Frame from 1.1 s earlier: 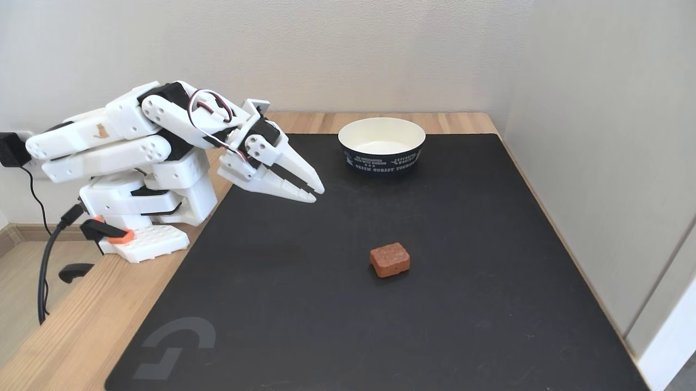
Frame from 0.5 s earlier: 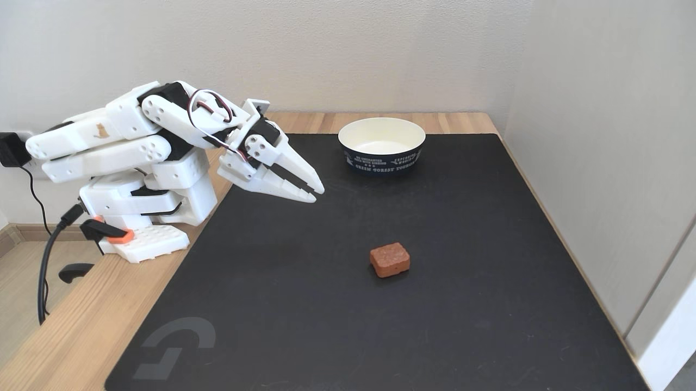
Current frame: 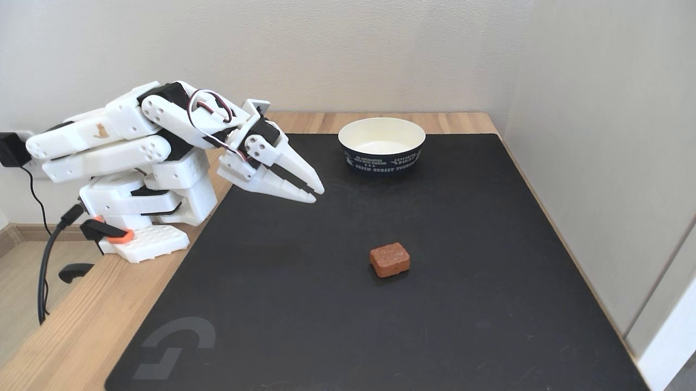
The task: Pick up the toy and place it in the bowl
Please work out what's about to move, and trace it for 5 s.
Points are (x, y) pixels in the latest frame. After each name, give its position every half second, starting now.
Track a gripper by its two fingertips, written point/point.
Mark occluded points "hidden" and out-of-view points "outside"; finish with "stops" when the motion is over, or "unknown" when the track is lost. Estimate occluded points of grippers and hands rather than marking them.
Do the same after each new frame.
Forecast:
brown toy block: (389, 260) (389, 260) (389, 260) (389, 260) (389, 260) (389, 260) (389, 260) (389, 260) (393, 260) (397, 196) (393, 112)
gripper: (317, 199)/(317, 198) (317, 199)/(317, 198) (317, 199)/(317, 198) (318, 199)/(342, 169) (307, 147)/(335, 113) (349, 212)/(396, 192) (354, 270)/(401, 259) (360, 275)/(404, 264) (359, 281)/(367, 279) (425, 149)/(432, 143) (371, 115)/(375, 111)

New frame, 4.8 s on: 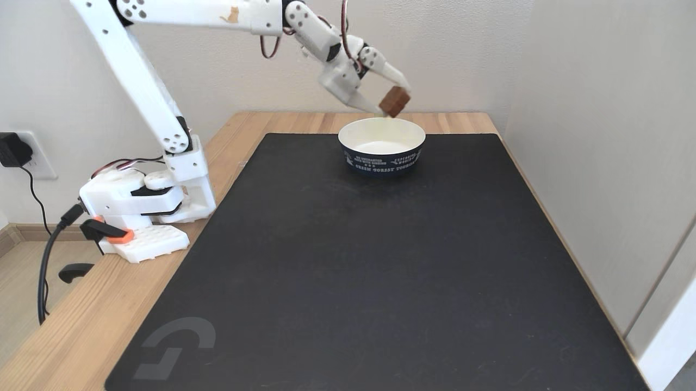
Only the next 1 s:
brown toy block: (395, 101) (391, 128) (393, 139)
gripper: (384, 111)/(389, 106) (368, 124)/(376, 112) (383, 114)/(384, 112)

